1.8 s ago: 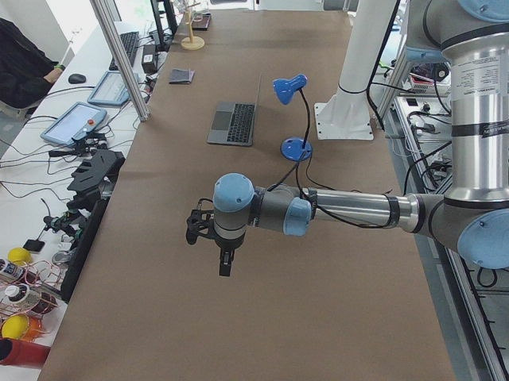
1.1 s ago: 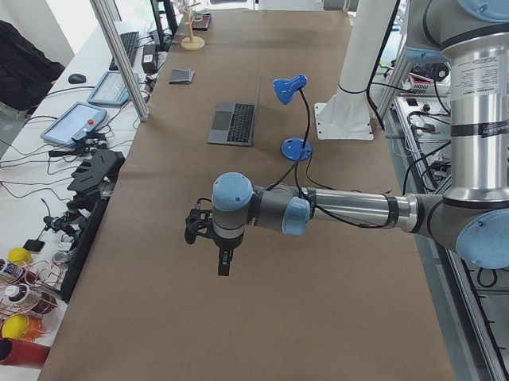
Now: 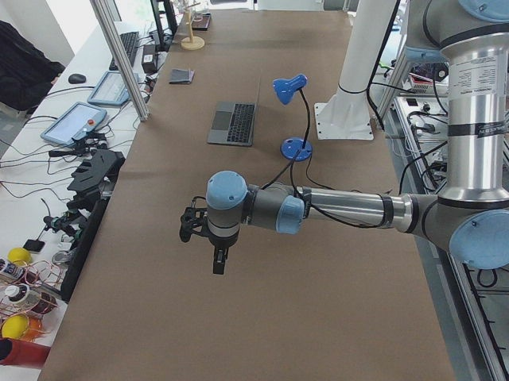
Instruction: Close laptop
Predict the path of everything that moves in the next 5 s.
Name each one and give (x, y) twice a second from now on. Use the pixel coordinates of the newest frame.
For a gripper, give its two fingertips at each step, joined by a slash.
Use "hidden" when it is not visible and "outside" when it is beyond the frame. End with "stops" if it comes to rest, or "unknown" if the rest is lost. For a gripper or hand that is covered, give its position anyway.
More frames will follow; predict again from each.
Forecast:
robot's left gripper: (219, 269)/(224, 241) (201, 239)/(203, 212) (209, 192)/(209, 169) (230, 155)/(227, 141) (247, 138)/(247, 138) (261, 130)/(261, 130) (271, 121)/(271, 121) (273, 117)/(273, 117) (269, 115)/(269, 115) (252, 112)/(252, 112) (242, 113)/(242, 113)
robot's right gripper: (255, 5)/outside (245, 8)/(245, 3) (239, 23)/(240, 18) (253, 45)/(254, 41) (273, 58)/(273, 58) (282, 68)/(282, 68) (283, 76)/(283, 76) (272, 81)/(272, 81) (262, 84)/(262, 84) (253, 85)/(253, 85) (242, 88)/(242, 88)

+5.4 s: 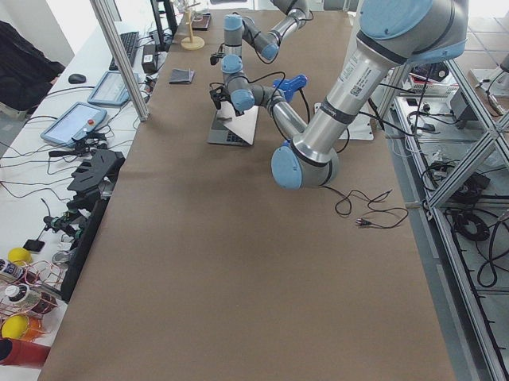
robot's left gripper: (238, 116)/(238, 116) (227, 124)/(227, 124) (222, 129)/(222, 129) (219, 133)/(219, 133) (217, 138)/(217, 138) (216, 135)/(216, 135) (215, 122)/(214, 121) (213, 140)/(210, 127) (212, 166)/(213, 147) (221, 203)/(222, 181) (222, 229)/(222, 205)
robot's right gripper: (234, 97)/(234, 97) (226, 103)/(226, 103) (224, 107)/(224, 107) (222, 109)/(222, 109) (219, 108)/(219, 108) (216, 104)/(216, 104) (211, 95)/(211, 95) (208, 65)/(211, 63) (213, 35)/(215, 30) (226, 7)/(225, 1) (251, 1)/outside

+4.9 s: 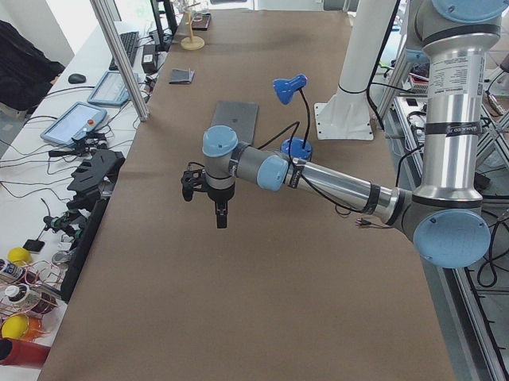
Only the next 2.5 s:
robot's left gripper: (222, 227)/(222, 203) (223, 245)/(222, 219) (226, 269)/(229, 240) stops
robot's right gripper: (249, 0)/outside (259, 1)/outside outside (255, 1)/outside stops

